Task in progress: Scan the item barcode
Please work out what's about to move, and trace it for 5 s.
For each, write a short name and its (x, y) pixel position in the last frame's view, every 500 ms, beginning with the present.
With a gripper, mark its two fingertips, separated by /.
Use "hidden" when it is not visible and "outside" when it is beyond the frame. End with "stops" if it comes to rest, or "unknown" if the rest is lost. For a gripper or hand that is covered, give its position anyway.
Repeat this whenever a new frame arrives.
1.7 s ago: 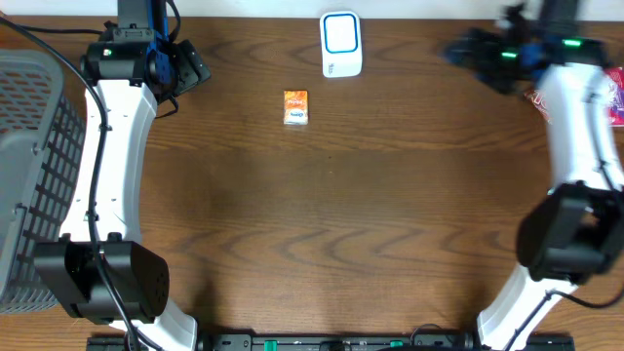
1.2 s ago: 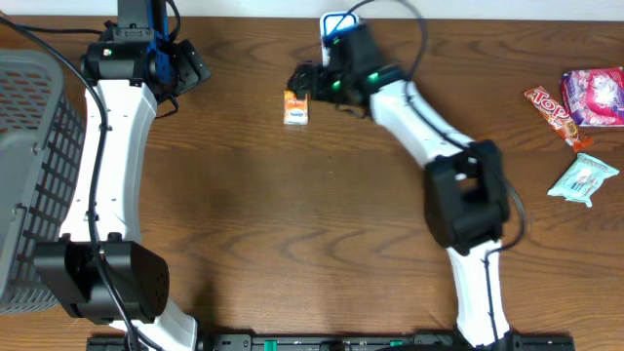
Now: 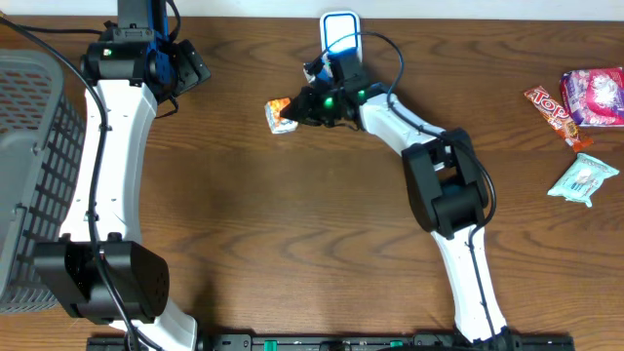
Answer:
small orange tissue pack: (281, 116) (283, 134) (316, 144) (364, 142) (366, 142) (359, 142) (332, 138) (308, 133) (308, 133) (308, 133) hidden
right gripper: (281, 115)/(285, 110) (284, 133)/(288, 128) (315, 141)/(322, 137) (357, 136)/(371, 136) (355, 140)/(371, 139) (347, 144)/(363, 142) (340, 135)/(350, 132) (342, 130)/(345, 127) (327, 132)/(335, 127) (292, 132)/(307, 126) (283, 148)/(296, 141)

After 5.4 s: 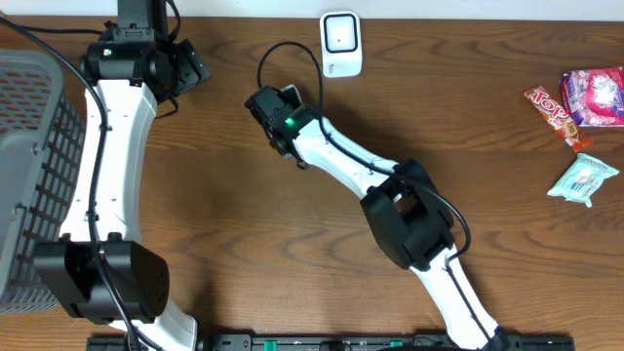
small orange tissue pack: hidden (310, 136) (339, 134) (356, 149) (357, 151) (350, 156) (322, 140) (331, 123) (352, 95) hidden (346, 12)
right gripper: (285, 152)/(296, 145) (305, 137)/(311, 132) (335, 129)/(338, 125) (362, 141)/(365, 136) (365, 133)/(368, 128) (348, 154)/(351, 147) (322, 139)/(325, 135) (332, 121)/(335, 116) (355, 93)/(358, 87) (344, 29)/(351, 25) (340, 14)/(350, 13)

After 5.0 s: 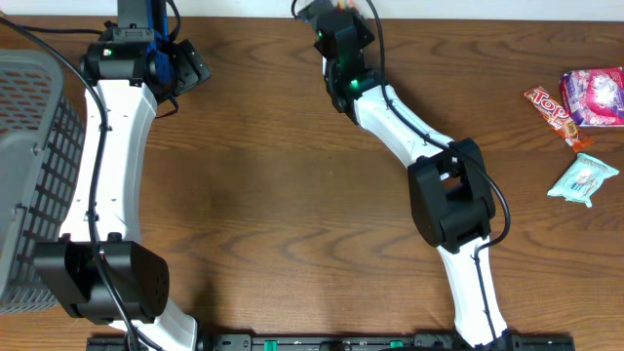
small orange tissue pack: (346, 12) (360, 19) hidden hidden hidden hidden hidden hidden hidden (549, 133) (549, 133)
right gripper: (340, 14)/(350, 13) (356, 17)/(364, 20) (421, 21)/(431, 23) (528, 37)/(543, 40) (550, 61)/(575, 69) (517, 85)/(556, 100) (485, 109)/(536, 131) (467, 143)/(521, 161) (450, 177)/(505, 192) (433, 211)/(489, 222) (439, 206)/(496, 215)

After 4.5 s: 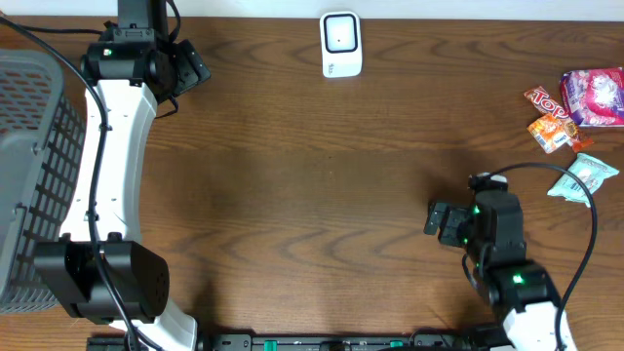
left gripper: (149, 99)/(199, 76) (149, 99)/(199, 76) (149, 99)/(199, 76) (149, 99)/(199, 76) (149, 99)/(199, 76) (149, 99)/(199, 76) (149, 99)/(199, 76) (149, 99)/(199, 76) (152, 123)/(204, 104) (156, 163)/(213, 150) (154, 203)/(211, 192)
right gripper: (433, 211)/(489, 222) (439, 206)/(496, 215) (446, 201)/(502, 207) (452, 198)/(509, 198) stops

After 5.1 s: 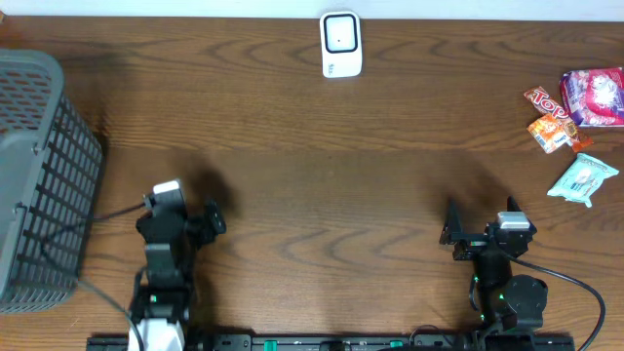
left gripper: (154, 212)/(211, 200) (153, 211)/(210, 201) (152, 202)/(208, 197) stops

